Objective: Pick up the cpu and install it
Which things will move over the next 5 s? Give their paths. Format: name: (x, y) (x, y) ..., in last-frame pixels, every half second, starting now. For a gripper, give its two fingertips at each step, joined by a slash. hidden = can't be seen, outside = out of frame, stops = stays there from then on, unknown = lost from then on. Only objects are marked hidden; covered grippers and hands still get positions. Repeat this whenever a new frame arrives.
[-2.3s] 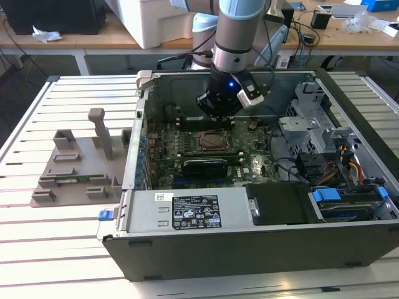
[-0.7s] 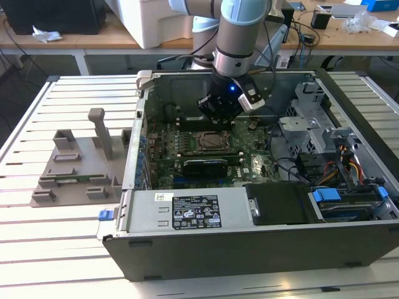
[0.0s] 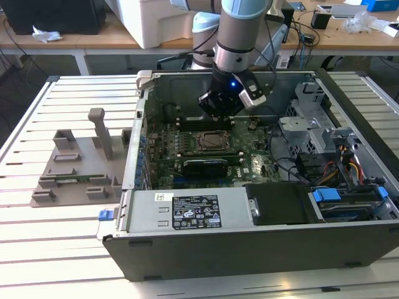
gripper: (219, 127)/(218, 127) (220, 132)/(219, 132) (221, 138)/(220, 138) (221, 136)/(221, 136) (222, 128)/(222, 128) (223, 120)/(223, 121) (224, 116)/(223, 116) (224, 116)/(223, 116) (224, 116)/(223, 116) (223, 118)/(223, 118) (220, 126)/(220, 126)

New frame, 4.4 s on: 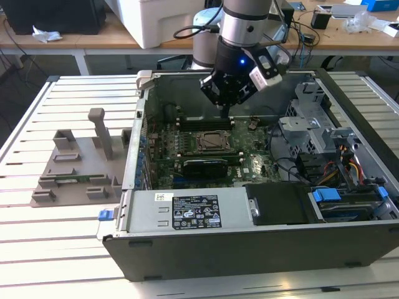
gripper: (223, 117)/(223, 117) (221, 124)/(221, 124) (218, 133)/(218, 133) (214, 140)/(213, 140) (208, 145)/(208, 145) (205, 149)/(205, 149) (201, 152)/(201, 152) (195, 152)/(195, 152) stops

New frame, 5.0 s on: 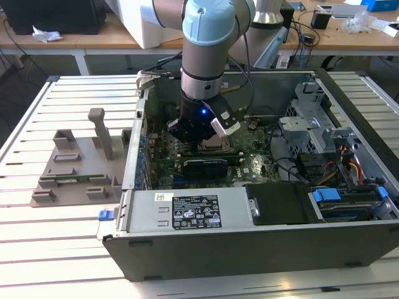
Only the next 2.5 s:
gripper: (193, 150)/(193, 150) (195, 145)/(194, 145) (204, 142)/(203, 142) (211, 141)/(211, 141) (215, 138)/(215, 138) (215, 131)/(215, 131)

